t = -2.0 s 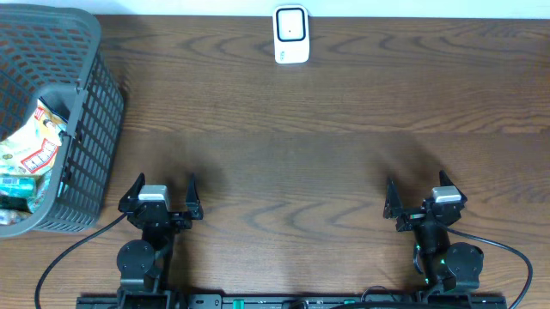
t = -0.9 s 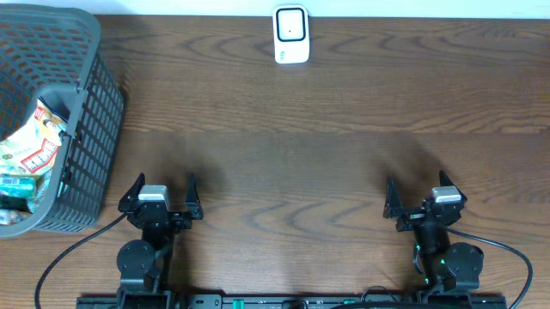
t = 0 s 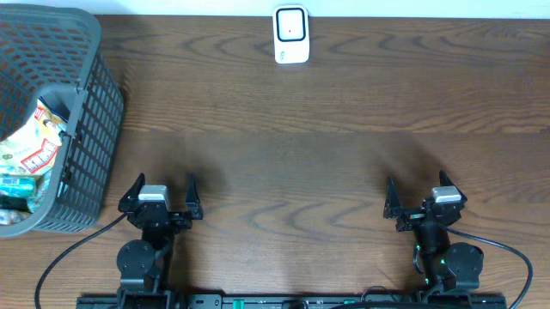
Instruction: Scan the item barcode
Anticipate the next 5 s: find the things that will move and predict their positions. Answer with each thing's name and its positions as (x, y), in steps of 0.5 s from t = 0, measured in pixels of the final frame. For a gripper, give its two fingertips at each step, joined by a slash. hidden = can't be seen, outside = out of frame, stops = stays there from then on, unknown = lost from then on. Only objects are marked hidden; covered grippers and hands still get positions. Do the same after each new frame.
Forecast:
left gripper: (142, 173)/(192, 173) (142, 173)/(192, 173) (178, 173)/(221, 186) (179, 162)/(223, 188) (131, 103)/(192, 118) (0, 17)/(24, 12) outside (17, 134)/(46, 137) (33, 139)/(60, 142) (36, 134)/(62, 137) (45, 129)/(58, 132)

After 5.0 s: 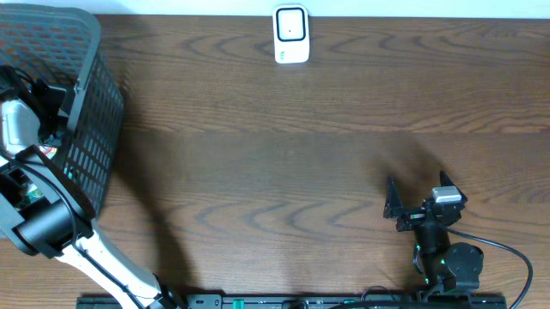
yellow and white snack bag: (31, 142) (29, 140) (7, 57) (85, 42) (190, 50) (273, 91) (297, 107) stops
small teal tissue pack: (16, 185) (16, 185) (42, 163) (49, 157) (48, 156) (48, 156) (48, 156) (48, 156) hidden (48, 156) (48, 156)
left gripper: (45, 129)/(58, 132) (46, 127)/(57, 131) (9, 70)/(17, 78) (80, 48)/(90, 57) (179, 38)/(195, 48) (271, 71)/(285, 78) (294, 93)/(313, 98) (224, 31)/(240, 49) (103, 15)/(120, 43) outside (41, 142)/(62, 144)

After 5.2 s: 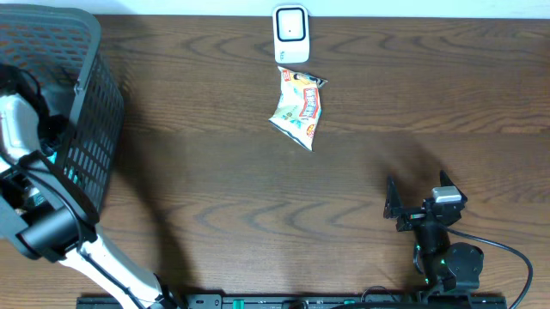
yellow and white snack bag: (298, 106) (298, 106) (298, 106) (298, 106) (298, 106) (298, 106) (324, 106) (336, 106) (342, 106) stops
small teal tissue pack: (48, 156) hidden hidden hidden (129, 32) (246, 79) (298, 98) (297, 104) (283, 110) stops
left gripper: (41, 142)/(62, 144) (43, 143)/(61, 146) (28, 123)/(43, 128) (18, 62)/(35, 72) (111, 30)/(131, 40) (235, 74)/(255, 80) (287, 95)/(306, 102) (287, 100)/(307, 106) (272, 103)/(296, 108) (234, 46)/(258, 53) (79, 61)/(102, 70)

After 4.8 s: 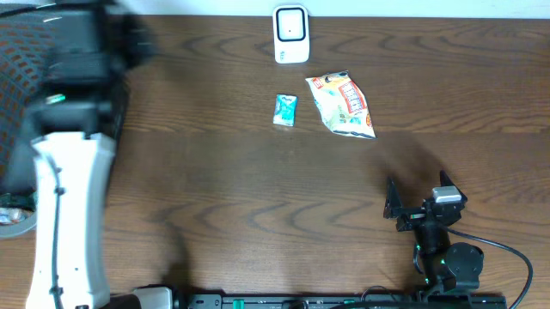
light teal wrapped packet: (52, 191) (52, 191) (52, 191) hidden hidden hidden (12, 65) (159, 51) (273, 68) (266, 102) (262, 114)
left gripper: (127, 36)/(151, 45) (7, 99)/(29, 107) (29, 137)/(52, 144) (34, 155)/(55, 161) (38, 172)/(59, 179) (37, 166)/(55, 172) (9, 89)/(27, 93) (148, 62)/(167, 68) (265, 79)/(285, 86) (257, 98)/(281, 102) (213, 62)/(239, 70)

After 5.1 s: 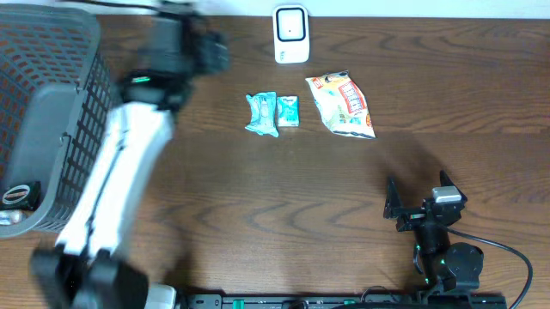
small orange tissue pack: (11, 216) hidden hidden hidden hidden hidden hidden (46, 50) hidden (312, 105) (312, 105)
grey plastic basket: (52, 118) (52, 118) (52, 118) (50, 125) (48, 131) stops
left gripper: (199, 48)/(225, 57) (0, 116)/(14, 123) (9, 163)/(33, 167) (7, 183)/(29, 187) (5, 202)/(25, 207) (4, 166)/(19, 172) (2, 116)/(13, 123) (39, 57)/(51, 68) (212, 48)/(222, 67) (299, 80)/(298, 104) (273, 61)/(273, 89)

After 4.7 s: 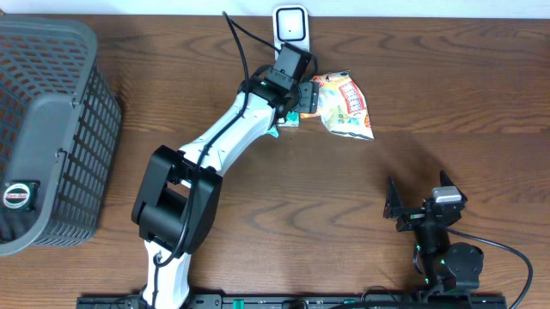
left gripper: (314, 89)/(310, 114) (246, 43)/(247, 72) (70, 89)/(74, 110) (5, 130)/(16, 150) (10, 160)/(27, 177) (9, 173)/(27, 189) (9, 175)/(26, 189) (10, 179)/(29, 191) (12, 182)/(31, 192) (12, 182)/(31, 192) outside

